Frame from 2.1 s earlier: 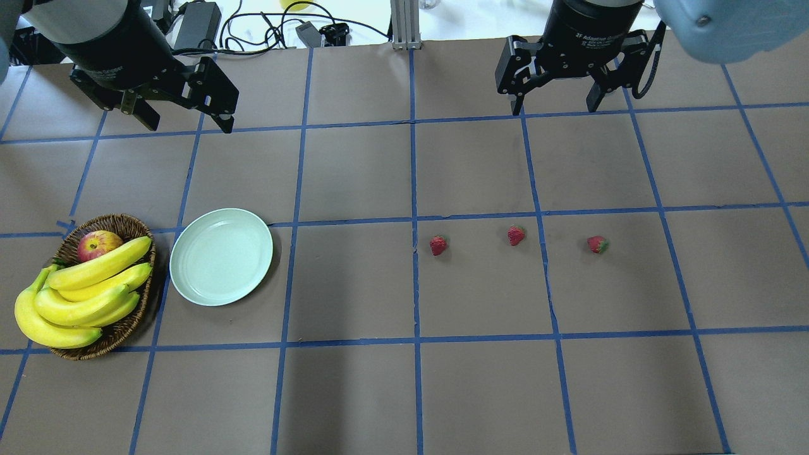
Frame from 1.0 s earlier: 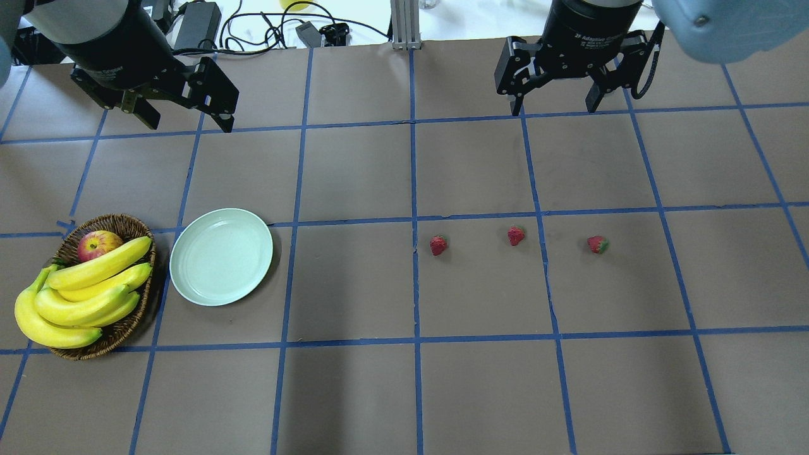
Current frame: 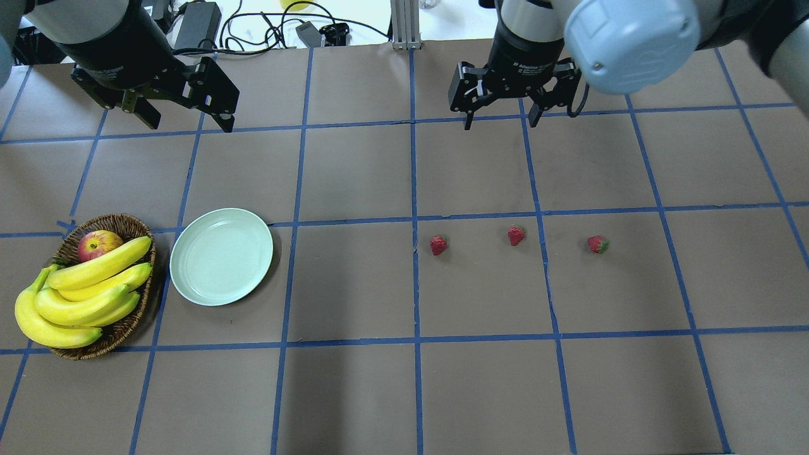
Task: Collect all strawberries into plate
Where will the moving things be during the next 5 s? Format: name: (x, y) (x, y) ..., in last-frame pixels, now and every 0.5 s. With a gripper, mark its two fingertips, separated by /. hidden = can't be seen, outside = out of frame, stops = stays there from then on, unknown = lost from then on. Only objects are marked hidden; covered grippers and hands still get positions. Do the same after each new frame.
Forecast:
red strawberry: (439, 245) (439, 245) (439, 245) (438, 245) (432, 245) (397, 242) (365, 243) (344, 234) stops
robot's left gripper: (161, 125)/(229, 127) (161, 125)/(229, 127) (161, 125)/(229, 127) (161, 125)/(228, 127) (161, 126)/(228, 127) (160, 125)/(228, 127) (160, 125)/(228, 127) (159, 124)/(227, 126) (157, 126)/(225, 128) (177, 136)/(241, 137) (253, 167)/(301, 168)
robot's right gripper: (467, 126)/(527, 124) (437, 158)/(490, 158) (433, 216)/(480, 218) (422, 238)/(465, 241) (428, 244)/(445, 245) (393, 240)/(409, 243) (355, 241)/(370, 245) (359, 232)/(397, 239) (434, 216)/(480, 217) (484, 222)/(531, 222) (491, 229)/(534, 228)

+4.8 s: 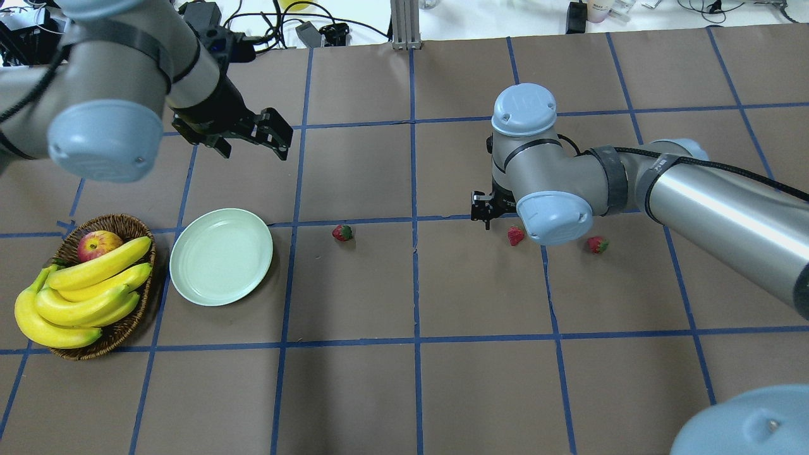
red strawberry: (343, 233) (343, 233) (342, 233) (341, 233) (336, 230) (300, 213) (251, 205) (230, 222) (222, 238) (213, 250) (214, 252)
red strawberry: (516, 235) (515, 235) (507, 233) (452, 236) (405, 240) (410, 248) (402, 262) stops
robot's left gripper: (231, 154)/(283, 155) (292, 184)/(334, 188) (319, 215)/(358, 217) (327, 230)/(361, 231) (336, 232)/(354, 233) (304, 214)/(322, 216) (247, 205)/(264, 208) (227, 224)/(243, 228) (217, 230)/(240, 235) (231, 205)/(274, 211) (316, 215)/(361, 215)
robot's right gripper: (490, 226)/(535, 225) (497, 235)/(528, 235) (502, 234)/(517, 234) (452, 233)/(467, 234) (395, 242)/(411, 246) (385, 247)/(407, 253) (373, 240)/(418, 252) (427, 223)/(474, 230) (522, 217)/(571, 213) (575, 226)/(621, 217) (573, 243)/(611, 236)

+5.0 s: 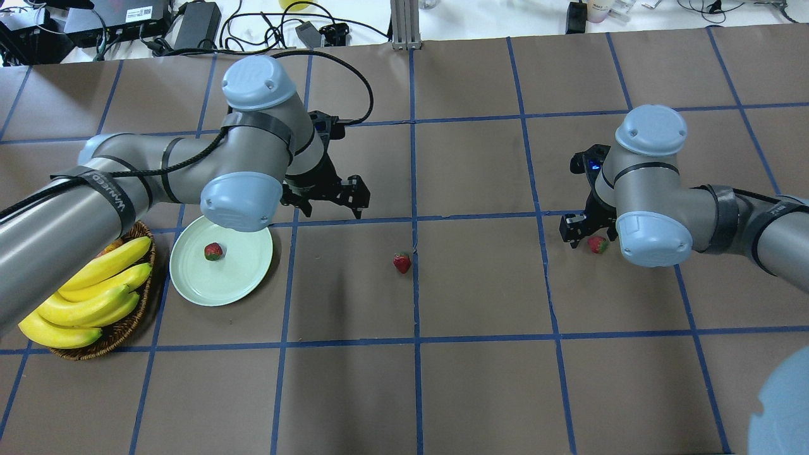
red strawberry: (402, 262) (402, 262) (402, 262) (401, 262) (374, 254) (312, 240) (249, 225) hidden hidden hidden hidden
red strawberry: (597, 244) (594, 243) (588, 226) (565, 215) (517, 220) (455, 236) (394, 253) (383, 264) (377, 275) stops
robot's left gripper: (313, 214)/(358, 215) (374, 239)/(418, 238) (386, 259)/(425, 257) (395, 266)/(416, 264) (389, 258)/(405, 257) (324, 234)/(340, 233) (248, 225)/(264, 226) (223, 242)/(238, 243) (210, 238)/(244, 241) (228, 229)/(267, 228) (305, 236)/(346, 231)
robot's right gripper: (573, 243)/(611, 236) (585, 244)/(600, 241) (585, 229)/(601, 226) (558, 211)/(575, 208) (516, 215)/(532, 215) (462, 220)/(478, 222) (388, 246)/(403, 249) (353, 264)/(369, 267) (344, 246)/(390, 254) (414, 197)/(466, 201) (496, 131)/(556, 138)

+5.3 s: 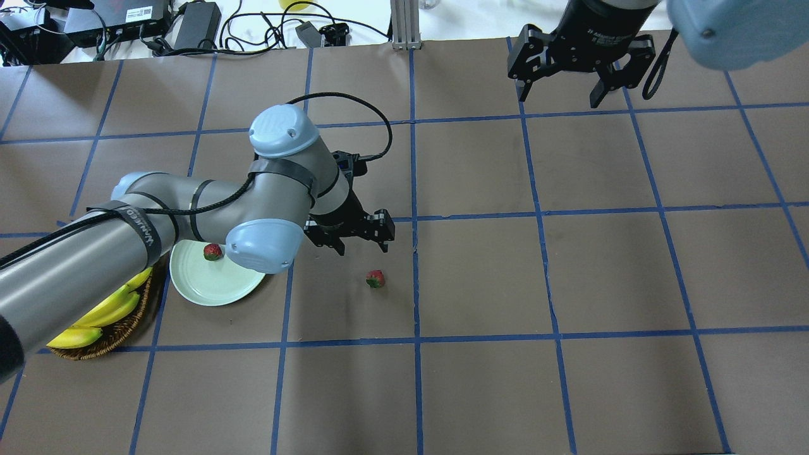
red strawberry: (375, 278) (375, 278) (374, 278) (370, 271) (327, 237) (258, 208) (215, 223) (231, 253) (246, 255) (255, 259) (257, 259)
robot's left gripper: (343, 251)/(384, 247) (370, 280)/(406, 277) (363, 283)/(394, 283) (369, 280)/(385, 280) (328, 240)/(344, 241) (245, 207)/(261, 209) (212, 229)/(227, 231) (208, 244)/(233, 246) (200, 220)/(237, 224) (201, 176)/(249, 177) (185, 135)/(251, 139)
robot's right gripper: (523, 98)/(588, 104) (544, 87)/(613, 90) stops

